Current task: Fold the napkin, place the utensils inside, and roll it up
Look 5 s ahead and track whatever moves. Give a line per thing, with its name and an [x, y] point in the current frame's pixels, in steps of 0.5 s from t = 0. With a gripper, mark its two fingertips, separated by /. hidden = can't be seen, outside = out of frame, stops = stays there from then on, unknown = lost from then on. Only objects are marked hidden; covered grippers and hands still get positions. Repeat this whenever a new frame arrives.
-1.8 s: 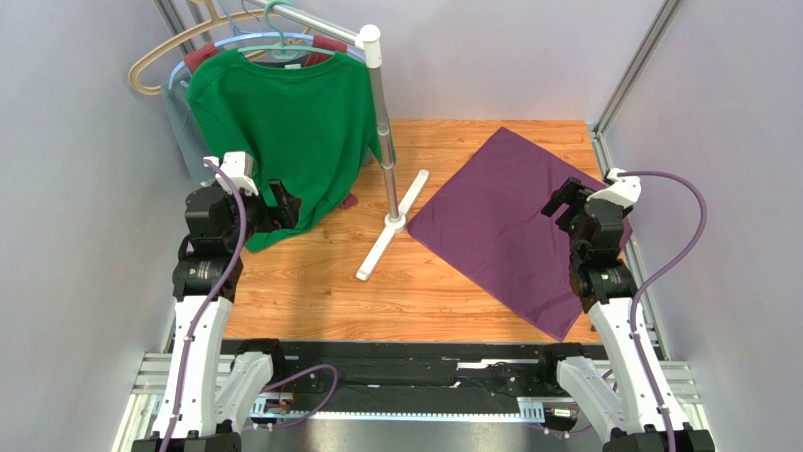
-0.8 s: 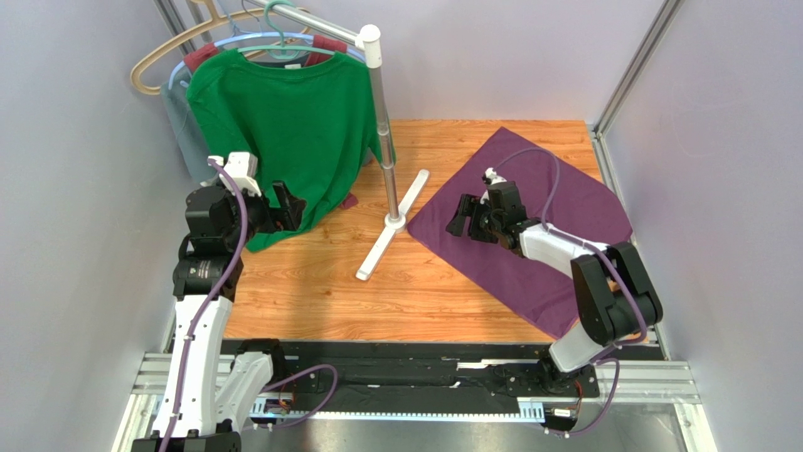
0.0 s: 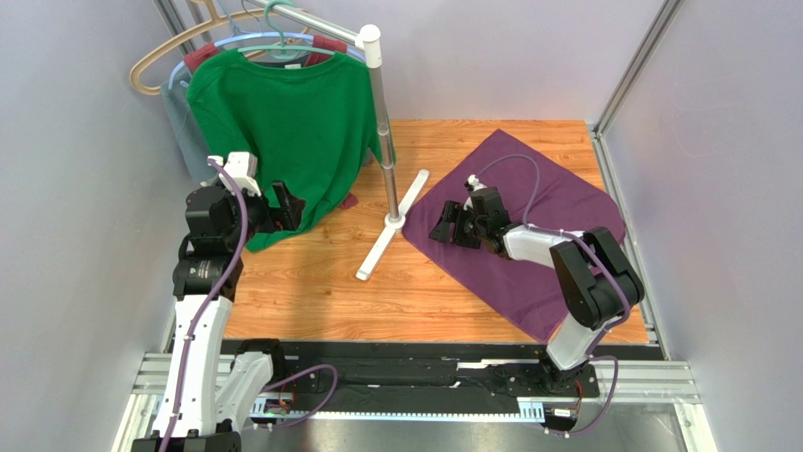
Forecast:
purple napkin: [517, 234] [512, 237] [512, 238] [512, 239] [512, 239] [512, 239] [512, 239] [511, 239] [505, 241] stops
robot's right gripper: [431, 235]/[451, 239] [419, 239]/[439, 242] [413, 220]/[434, 220] [392, 230]/[411, 231] [391, 224]/[405, 226] [391, 223]/[400, 224] [394, 225]/[400, 226] [396, 226]/[396, 226] [384, 222]/[384, 222] [379, 221]/[379, 221] [435, 215]/[435, 215]

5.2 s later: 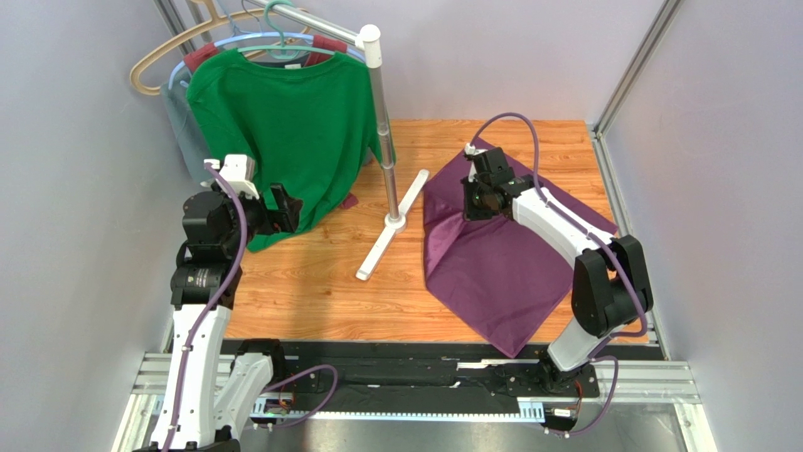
purple napkin: [511, 245] [520, 244] [528, 243] [534, 242] stops
robot's right gripper: [466, 217]/[466, 217] [524, 216]/[524, 216] [561, 216]/[561, 216] [588, 218]/[588, 218] [595, 219]/[595, 219] [607, 212]/[607, 212] [609, 215]/[609, 215] [611, 219]/[611, 219] [604, 225]/[616, 222] [597, 211]/[615, 210] [604, 220]/[617, 224]

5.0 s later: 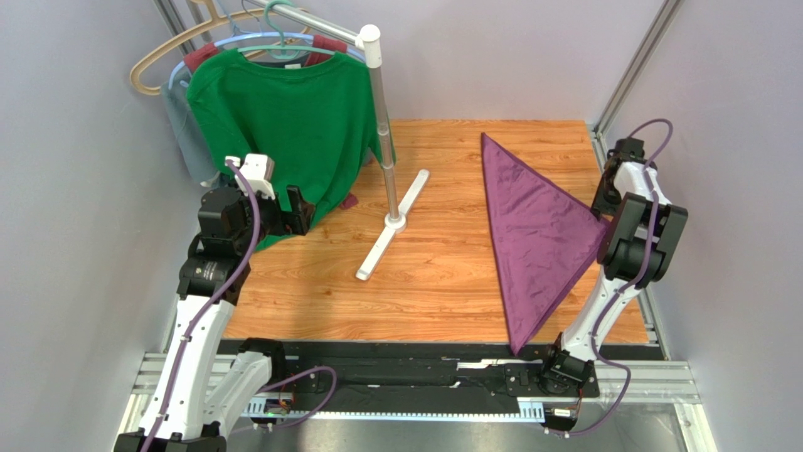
robot's right gripper: [603, 220]/[616, 223] [604, 219]/[616, 223] [605, 221]/[617, 225] [609, 224]/[620, 229] [609, 224]/[616, 227] [612, 226]/[612, 226] [611, 228]/[611, 228] [612, 228]/[612, 228] [614, 228]/[614, 228] stops

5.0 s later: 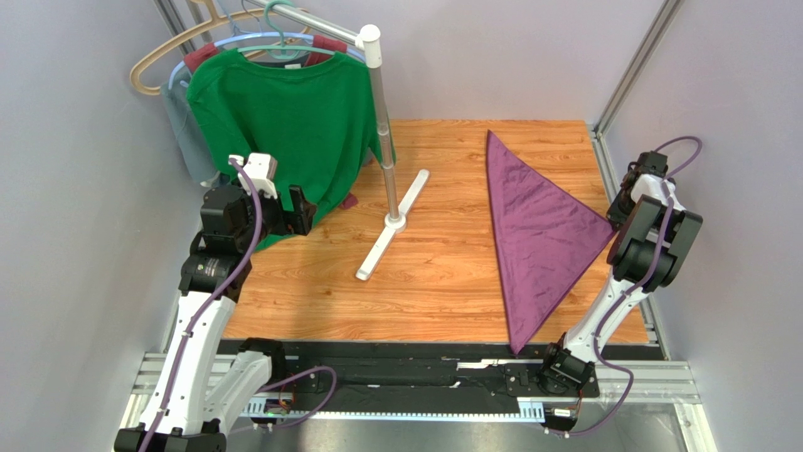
dark wooden spoon: hidden hidden hidden hidden hidden hidden hidden [605, 303] hidden [518, 199] [509, 215]
robot's left gripper: [280, 201]/[315, 206] [280, 201]/[315, 206] [280, 201]/[316, 206] [294, 203]/[329, 213] [306, 206]/[340, 220] stops
robot's right gripper: [619, 229]/[619, 229] [607, 223]/[625, 233] [588, 221]/[605, 232] [592, 253]/[604, 268] [613, 290]/[622, 304] [605, 300]/[612, 311] [605, 303]/[609, 308] [606, 302]/[606, 302] [591, 242]/[591, 242] [516, 206]/[516, 206] [511, 220]/[511, 220]

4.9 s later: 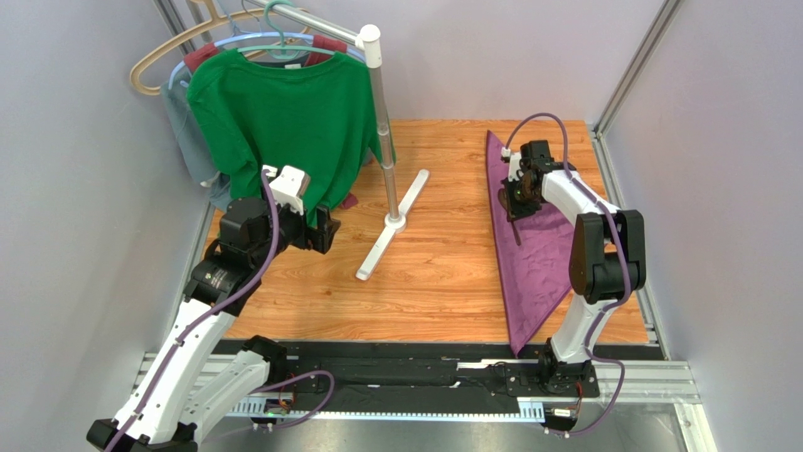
robot's right gripper: [511, 219]/[511, 219] [511, 226]/[511, 226] [509, 232]/[509, 232] [508, 232]/[511, 232] [507, 227]/[519, 227] [491, 238]/[501, 238] [486, 196]/[493, 196] stops

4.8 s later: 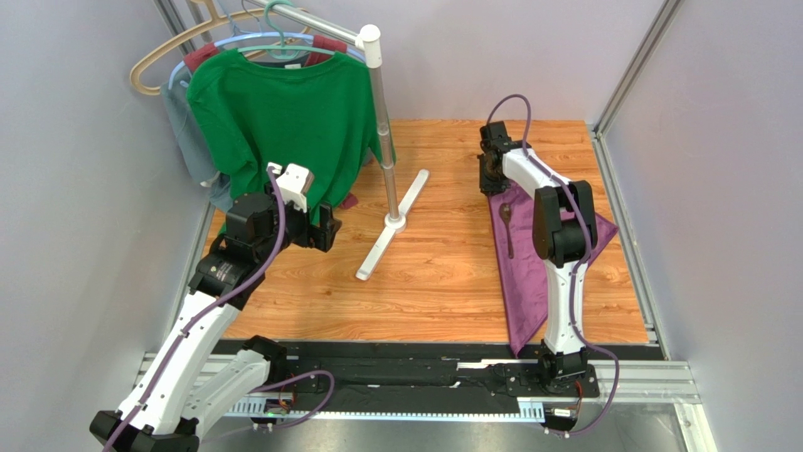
purple napkin: [542, 239] [542, 239] [542, 239] [540, 238] [532, 231] [512, 221] stops
dark wooden spoon: [507, 229] [507, 229] [507, 229] [505, 227] [496, 220] [477, 211] stops
robot's right gripper: [490, 193]/[494, 193] [490, 193]/[494, 194] [492, 194]/[494, 194] [490, 194]/[490, 194] [481, 187]/[481, 187] [453, 180]/[462, 181] [531, 158]/[541, 162] [561, 192]/[569, 195] [575, 198]/[583, 200] stops

